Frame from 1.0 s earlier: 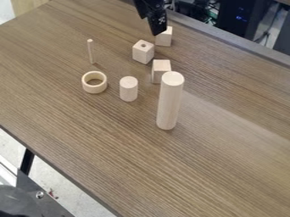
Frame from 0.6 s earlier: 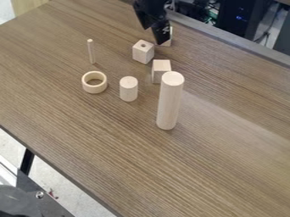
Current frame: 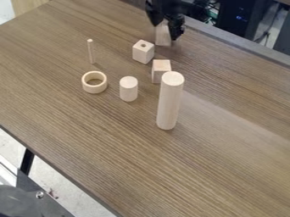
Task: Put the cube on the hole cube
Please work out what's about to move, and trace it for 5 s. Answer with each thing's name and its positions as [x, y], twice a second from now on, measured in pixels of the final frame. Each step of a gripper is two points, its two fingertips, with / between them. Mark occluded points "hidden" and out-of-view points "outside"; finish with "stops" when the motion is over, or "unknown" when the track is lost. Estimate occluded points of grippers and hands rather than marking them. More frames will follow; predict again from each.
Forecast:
plain wooden cube: [164, 36] [164, 36] [164, 36] [164, 32] [164, 25] [165, 6] [160, 8] [152, 15] [144, 22] [141, 27] [141, 34]
black robot gripper: [155, 25]/[174, 40] [154, 24]/[177, 36] [150, 28]/[175, 37] [150, 29]/[174, 36] [154, 29]/[174, 34] [155, 9]/[175, 15] [150, 11]/[170, 18] [142, 19]/[162, 25] [134, 26]/[154, 33] [131, 31]/[150, 37] [131, 38]/[150, 45]

